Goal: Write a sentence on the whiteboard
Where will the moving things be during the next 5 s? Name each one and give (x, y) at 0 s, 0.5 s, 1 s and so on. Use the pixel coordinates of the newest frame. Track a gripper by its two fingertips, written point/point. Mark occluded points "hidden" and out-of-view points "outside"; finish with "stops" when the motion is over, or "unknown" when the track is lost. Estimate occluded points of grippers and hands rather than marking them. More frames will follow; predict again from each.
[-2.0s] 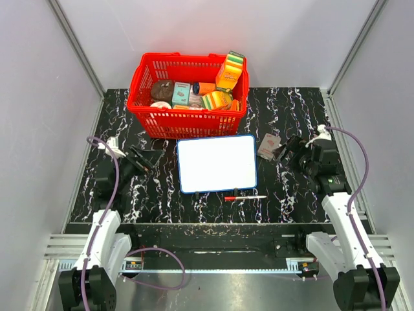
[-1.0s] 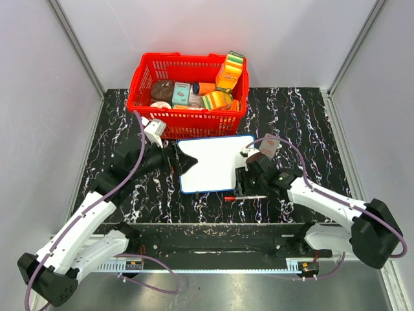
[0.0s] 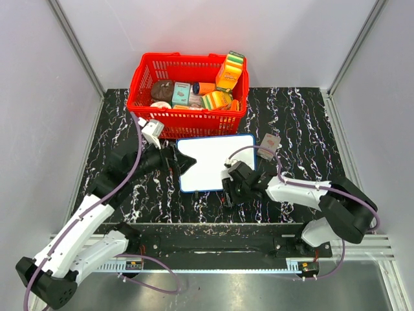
white marker with red cap: (244, 198) (243, 197) (243, 197) (243, 196) (240, 200) (236, 205) (228, 206) (226, 208) (228, 211) (231, 198) (235, 180)
robot's left gripper: (180, 153)/(195, 160) (189, 176)/(204, 185) (213, 203)/(225, 220) (222, 197)/(235, 214) (230, 202)/(231, 204) (222, 212)/(222, 212) (210, 214)/(210, 214) (205, 217)/(205, 217) (207, 216)/(207, 216) (201, 203)/(209, 225) (195, 178)/(213, 196)
robot's right gripper: (225, 203)/(234, 201) (231, 194)/(243, 192) (246, 184)/(258, 186) (249, 182)/(260, 184) (250, 182)/(261, 184) (246, 182)/(261, 182) (230, 195)/(239, 186) (221, 210)/(224, 198) (217, 218)/(218, 209) (216, 216)/(216, 216) (220, 183)/(220, 183)

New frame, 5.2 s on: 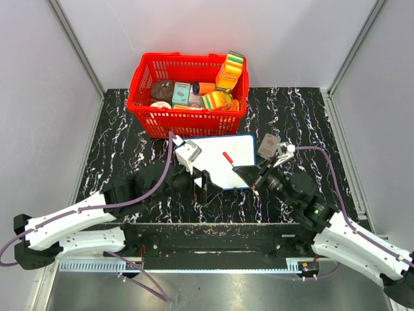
white marker with red cap: (237, 172) (248, 167) (258, 163) (264, 160) (265, 161) (263, 161) (251, 165) (243, 171) (232, 168) (221, 164) (211, 163)
robot's left gripper: (204, 174)/(222, 187) (226, 162)/(235, 167) (248, 177)/(255, 183) (265, 179)/(268, 182) (271, 184)/(272, 184) (266, 186)/(266, 186) (243, 190)/(243, 191) (233, 193)/(234, 196) (241, 189)/(242, 190) (229, 184)/(229, 184) (207, 189)/(207, 189)
robot's right gripper: (235, 167)/(235, 167) (239, 164)/(239, 164) (255, 154)/(255, 154) (260, 153)/(261, 153) (262, 153)/(262, 153) (261, 153)/(266, 156) (245, 165)/(256, 162) (234, 176)/(234, 176) (239, 170)/(239, 170) (239, 175)/(247, 169) (231, 190)/(243, 180)

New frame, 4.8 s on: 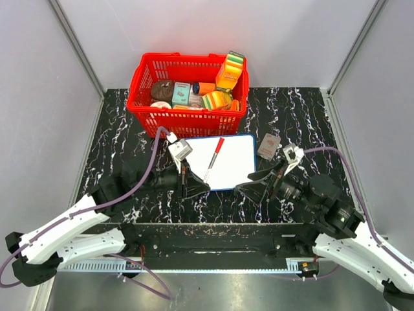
white marker with red cap: (213, 161) (206, 166) (200, 170) (202, 171) (208, 172) (218, 172) (219, 172) (221, 171) (226, 170) (231, 169) (245, 164)
robot's left gripper: (210, 187)/(210, 187) (202, 194)/(202, 194) (196, 195)/(196, 196) (193, 197)/(193, 197) (199, 191)/(199, 191) (207, 197)/(208, 197) (210, 197)/(210, 197) (209, 192)/(212, 201) (215, 192)/(215, 193) (212, 183)/(218, 196) (192, 174)/(205, 181)
robot's right gripper: (236, 185)/(247, 175) (232, 193)/(243, 182) (224, 183)/(236, 175) (231, 182)/(235, 172) (234, 186)/(236, 174) (222, 183)/(221, 173) (213, 181)/(212, 175) (213, 179)/(213, 178) (218, 174)/(218, 173) (220, 173)/(220, 172) (240, 163)/(241, 162)

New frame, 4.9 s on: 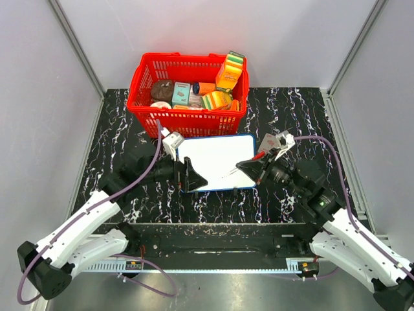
white marker with red cap: (243, 165) (258, 163) (258, 164) (257, 164) (255, 165) (254, 165) (252, 165) (249, 165) (245, 160) (235, 154) (224, 145)
robot's left gripper: (194, 173)/(207, 181) (176, 175)/(190, 174) (169, 172)/(183, 169) (162, 171)/(177, 167) (173, 165)/(185, 162) (186, 158)/(191, 159) (190, 161)/(191, 161) (190, 163)/(190, 164) stops
robot's right gripper: (238, 163)/(238, 163) (253, 161)/(254, 161) (254, 162)/(255, 162) (254, 162)/(255, 162) (251, 163)/(252, 163) (251, 162)/(252, 162) (250, 163)/(250, 163) (246, 164)/(247, 164) (243, 157)/(243, 157) (230, 153)/(230, 153) (218, 141)/(219, 141)

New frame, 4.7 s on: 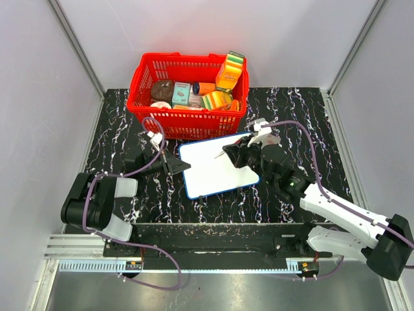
white marker with red cap: (230, 148) (218, 143) (211, 141) (205, 140) (205, 142) (206, 144) (205, 149) (206, 151) (206, 146) (206, 142) (205, 142)
robot's right gripper: (226, 146)/(226, 146) (213, 142)/(213, 141) (204, 140)/(204, 140) (201, 138)/(202, 138) (200, 140)/(201, 140) (201, 142)/(201, 142) (201, 147)/(201, 147) (201, 150)/(201, 150) (203, 144)/(203, 143) (202, 138)/(203, 138) (201, 140)/(202, 140)

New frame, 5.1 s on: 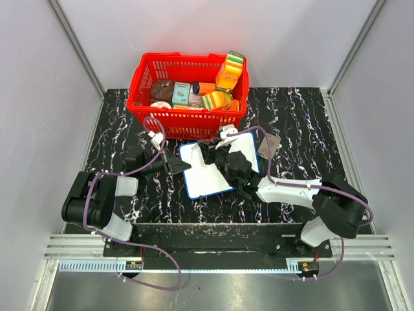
white marker with red cap: (205, 143) (206, 142) (207, 142) (209, 144) (209, 144) (207, 147) (209, 148) (209, 150) (207, 151) (218, 150) (229, 144)
robot's right gripper: (201, 140)/(202, 140) (201, 140)/(202, 140) (203, 139)/(204, 139) (206, 141)/(206, 141) (205, 142)/(206, 142) (203, 144)/(204, 144) (206, 146)/(207, 146) (207, 147)/(207, 147) (204, 149)/(204, 149) (213, 151)/(214, 151) (228, 139)/(229, 139)

